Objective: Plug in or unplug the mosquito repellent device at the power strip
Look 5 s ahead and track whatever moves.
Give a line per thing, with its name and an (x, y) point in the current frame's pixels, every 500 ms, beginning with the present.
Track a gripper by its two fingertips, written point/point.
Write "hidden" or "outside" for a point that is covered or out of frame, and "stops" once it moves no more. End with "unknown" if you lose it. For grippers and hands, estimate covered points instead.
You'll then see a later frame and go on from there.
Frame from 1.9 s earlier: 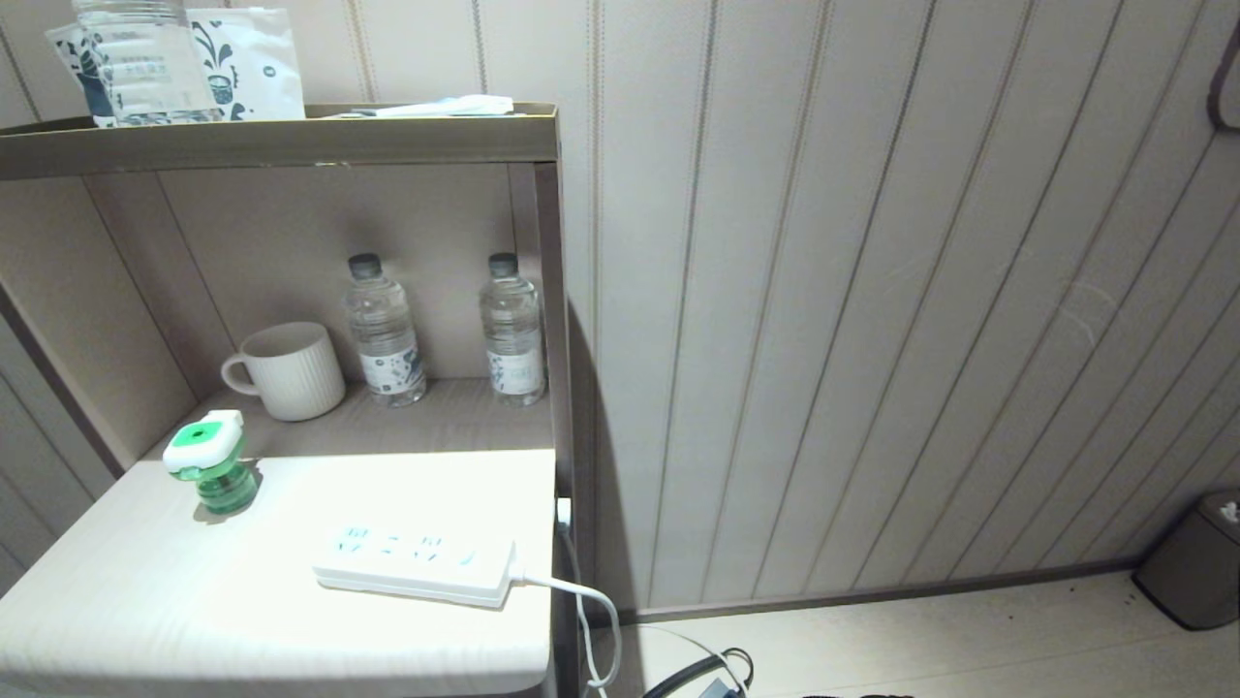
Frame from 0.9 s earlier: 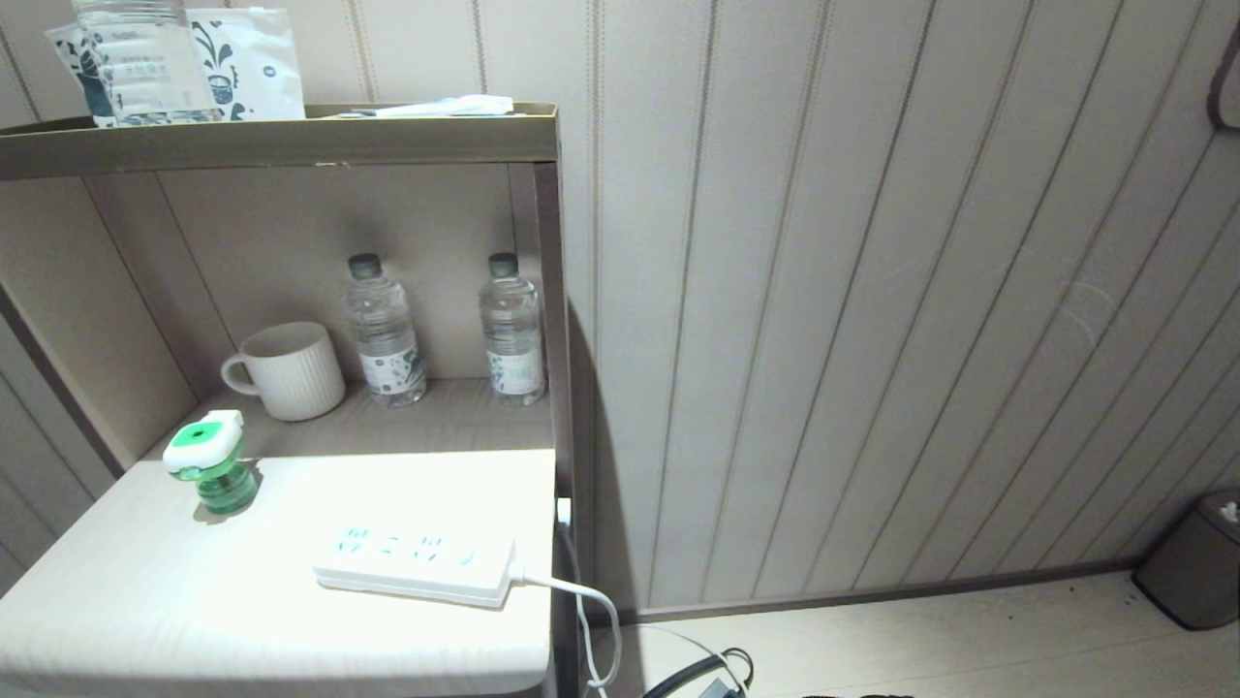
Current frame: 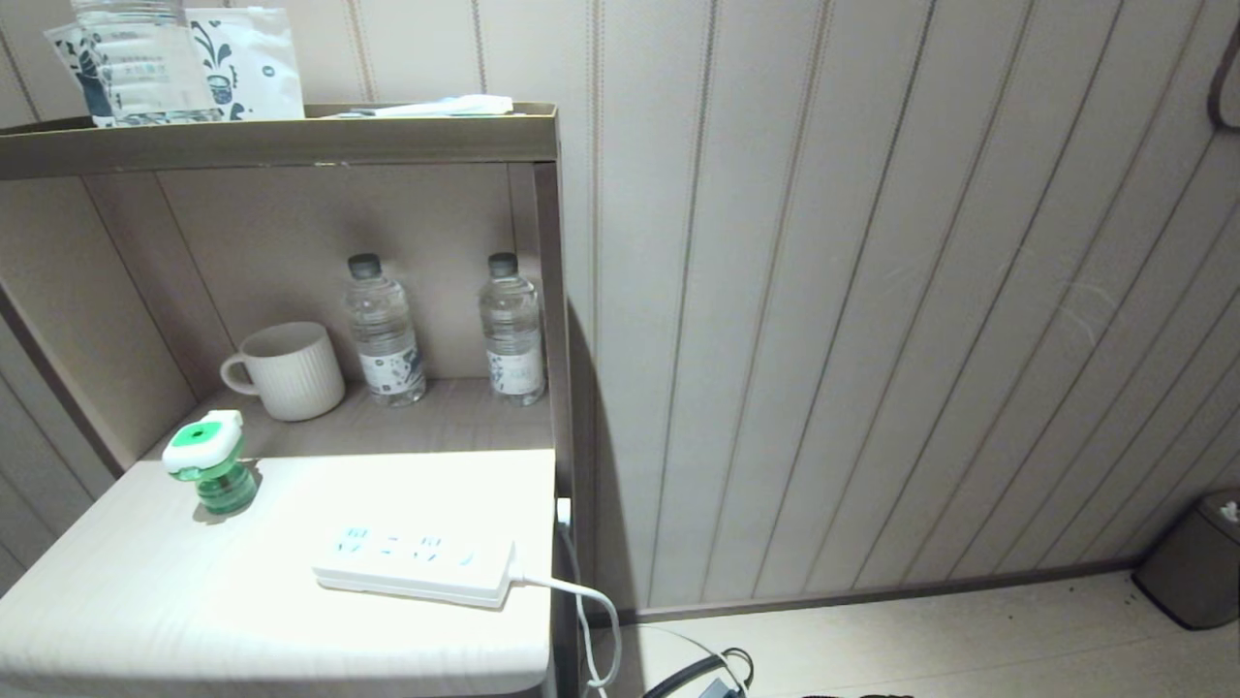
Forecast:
robot's left gripper: outside (87, 514)/(90, 514) (154, 500)/(157, 500) (139, 498)/(206, 487) (140, 484)/(239, 463) (154, 470)/(261, 445) (149, 463)/(260, 434) (161, 450)/(269, 422) (172, 445)/(277, 417) (173, 440)/(277, 412) (164, 434)/(273, 410)

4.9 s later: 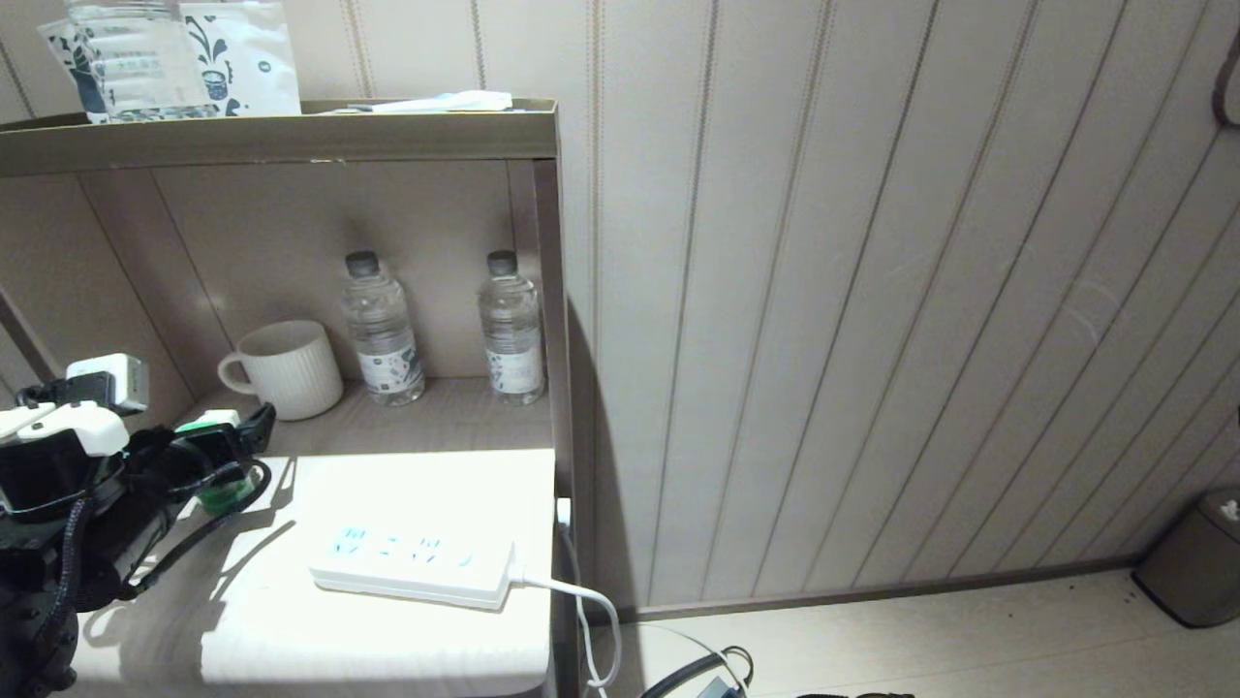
green and white mosquito repellent device: (213, 463) (213, 463) (213, 463) (215, 463) (200, 455) (140, 445) (46, 427) (51, 461) (72, 503) (193, 486) (228, 473)
robot's left gripper: (164, 433)/(272, 408) (163, 437)/(274, 414) (186, 432)/(257, 417) (195, 432)/(253, 419) (177, 420)/(238, 408) (127, 406)/(197, 396) (47, 361)/(126, 354) outside/(71, 436) (97, 442)/(167, 454) (237, 452)/(301, 467) (296, 422)/(331, 464)

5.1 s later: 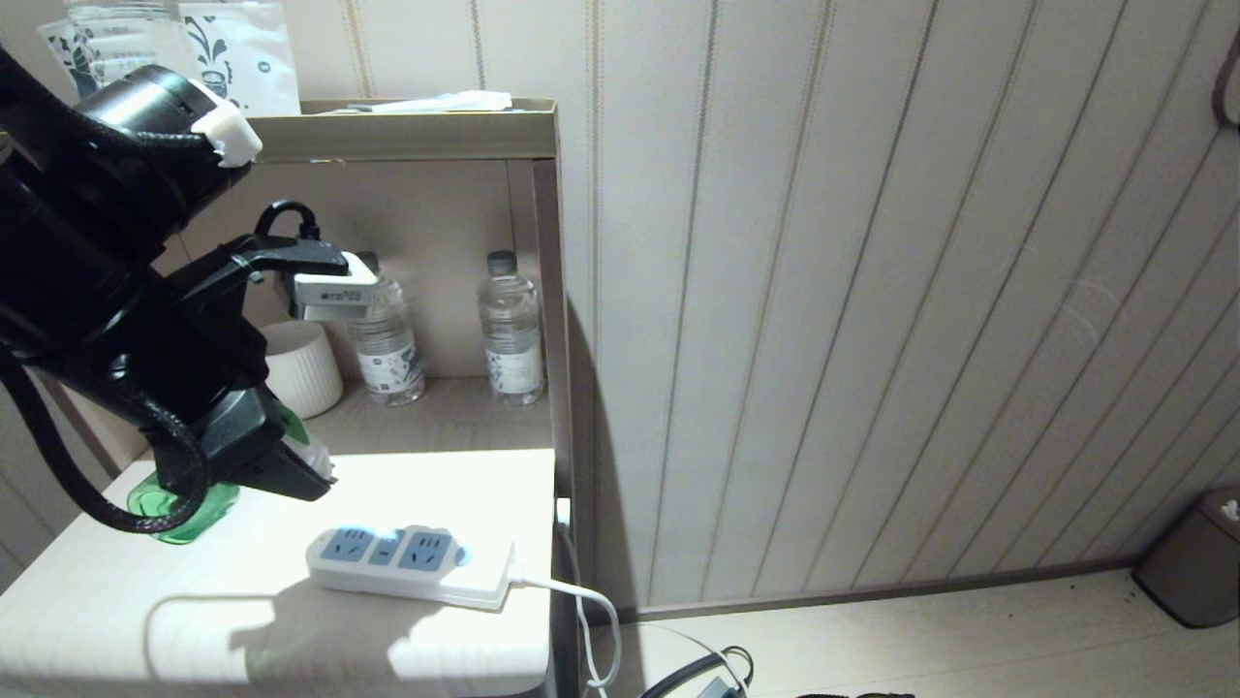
green and white mosquito repellent device: (229, 471) (242, 458) (262, 467) (289, 480) (317, 493) (323, 498) (328, 505) (329, 508) (324, 511) stops
robot's left gripper: (298, 431)/(321, 483) (321, 430)/(311, 498) (342, 458)/(316, 524) (366, 477)/(334, 538) (386, 486)/(355, 545) (388, 494)/(357, 552) (393, 499)/(360, 557) (393, 504)/(360, 562) (387, 507)/(352, 565) (378, 513)/(342, 572) (379, 509)/(343, 568)

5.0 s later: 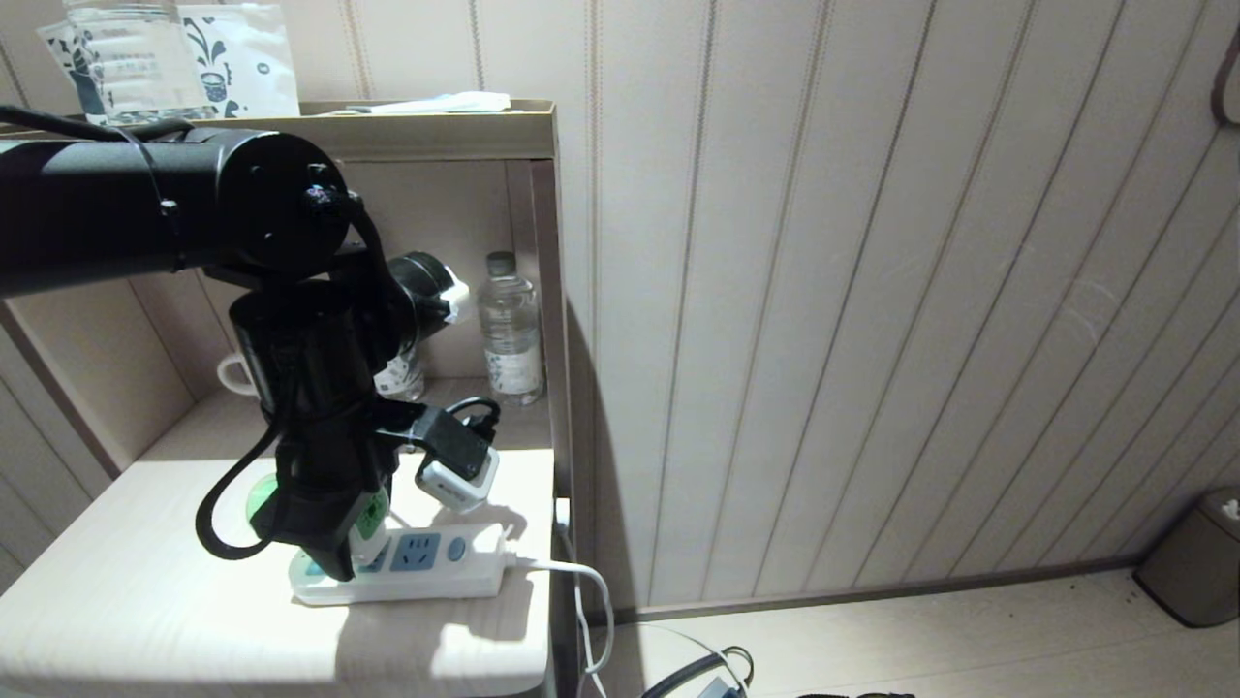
robot's left gripper: (379, 509)/(343, 568) (380, 502)/(346, 561) (377, 499)/(342, 558) (383, 497)/(350, 555) (383, 499)/(351, 556) (389, 507)/(356, 564) (392, 516)/(360, 573) (403, 518)/(371, 574) (406, 522)/(375, 578) (407, 531)/(377, 587) (405, 533)/(375, 588)

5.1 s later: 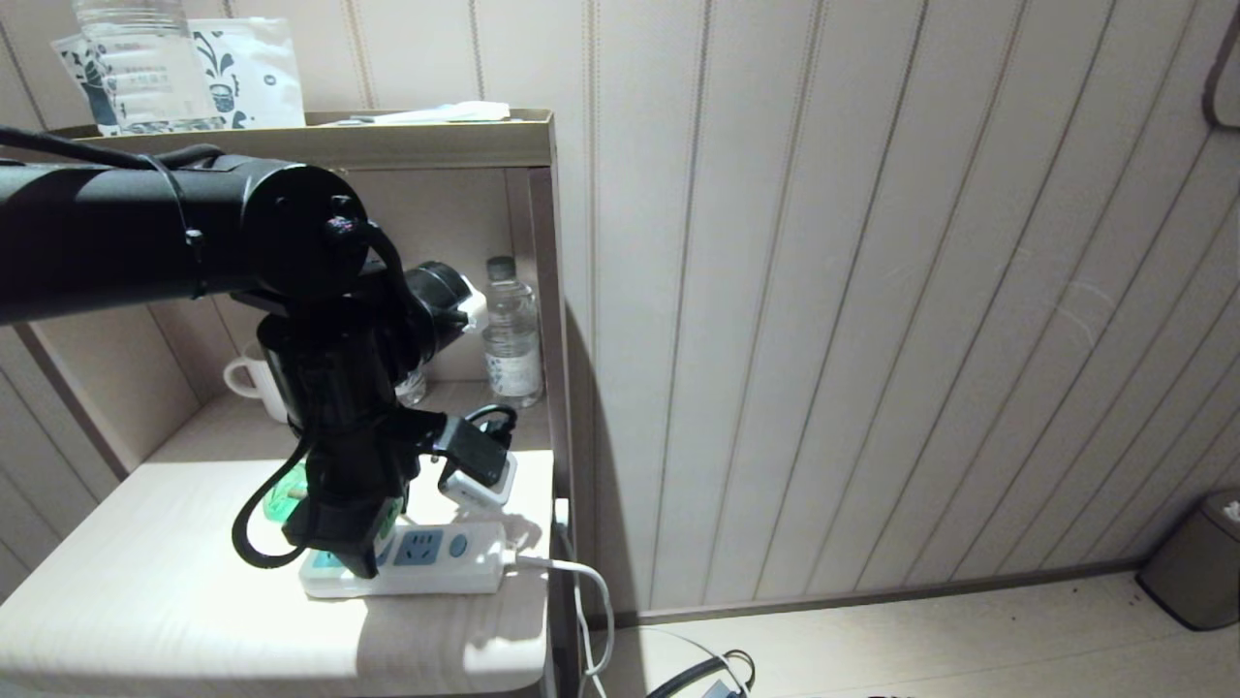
green and white mosquito repellent device: (335, 510) (337, 495) (335, 494) (335, 494) (337, 494) (323, 490) (310, 483) (245, 527) (186, 565) (169, 559) (152, 552)
robot's left gripper: (403, 531)/(374, 586) (401, 503)/(376, 558) (395, 495)/(371, 552) (397, 501)/(372, 557) (401, 503)/(376, 558) (388, 488)/(363, 547) (379, 481)/(353, 541) (365, 485)/(337, 549) (277, 546)/(255, 632) (194, 518)/(207, 605) (223, 501)/(239, 578)

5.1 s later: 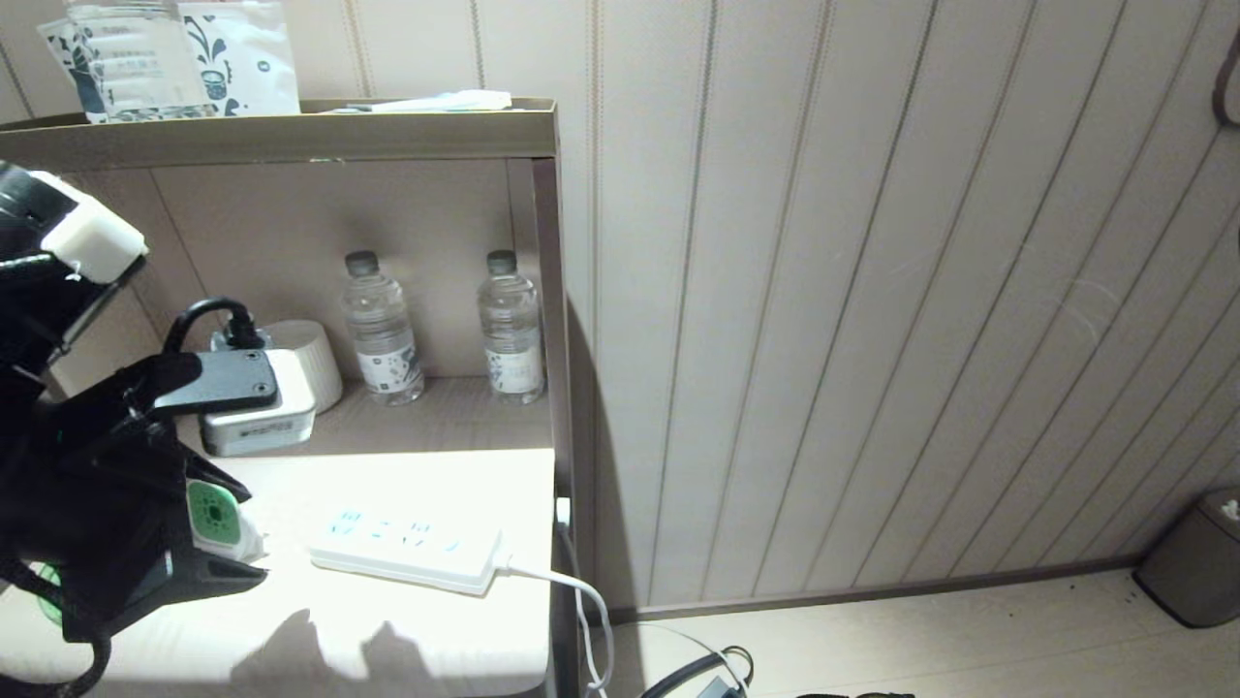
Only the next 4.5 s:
green and white mosquito repellent device: (147, 551) (173, 545) (230, 485) (271, 445) (280, 448) (298, 462) (311, 475) (317, 484) stops
robot's left gripper: (241, 500)/(257, 574) (277, 506)/(284, 579) (315, 472)/(296, 548) (358, 451)/(331, 515) (364, 462)/(332, 520) (380, 479)/(346, 536) (388, 486)/(356, 540) (383, 499)/(350, 553) (387, 496)/(355, 549) (394, 490)/(364, 542)

